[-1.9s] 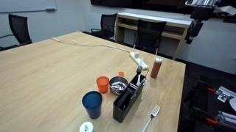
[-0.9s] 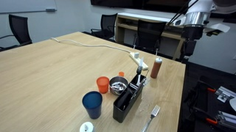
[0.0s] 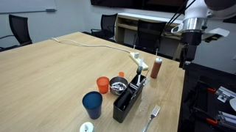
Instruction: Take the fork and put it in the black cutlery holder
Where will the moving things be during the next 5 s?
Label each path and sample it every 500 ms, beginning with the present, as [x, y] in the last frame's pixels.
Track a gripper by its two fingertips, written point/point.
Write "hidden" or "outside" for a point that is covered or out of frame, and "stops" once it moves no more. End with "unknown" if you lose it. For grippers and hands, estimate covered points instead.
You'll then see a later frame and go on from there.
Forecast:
gripper: [181, 67]/[185, 69] [184, 88]/[191, 90] [184, 88]/[191, 90] [177, 87]/[180, 90] [172, 93]/[173, 96] [170, 101]/[170, 103] [163, 103]/[162, 106] [160, 105]/[159, 108] [160, 109]/[159, 112] [161, 111]/[160, 115] [158, 113]/[158, 115]

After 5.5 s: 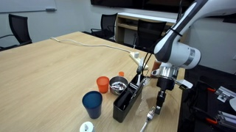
silver fork: [147, 121] [146, 120] [145, 112] [148, 107] [153, 98] [156, 77] [154, 61] [147, 56] [140, 55] [139, 59] [140, 63]
gripper: [157, 113]/[157, 113] [157, 112]/[157, 112] [158, 101]/[158, 102] [162, 95]/[162, 95] [165, 85]/[165, 85] [167, 63]/[167, 63] [164, 35]/[164, 35] [155, 36]/[155, 36] [146, 41]/[146, 41] [145, 45]/[145, 45] [146, 49]/[146, 49]

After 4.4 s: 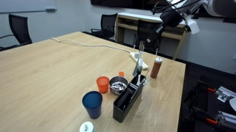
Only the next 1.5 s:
silver fork: [139, 58] [140, 63] [141, 67] [142, 74]
gripper: [145, 44]/[145, 44] [146, 48]/[145, 49] [147, 52]/[147, 52] [148, 58]/[147, 59]

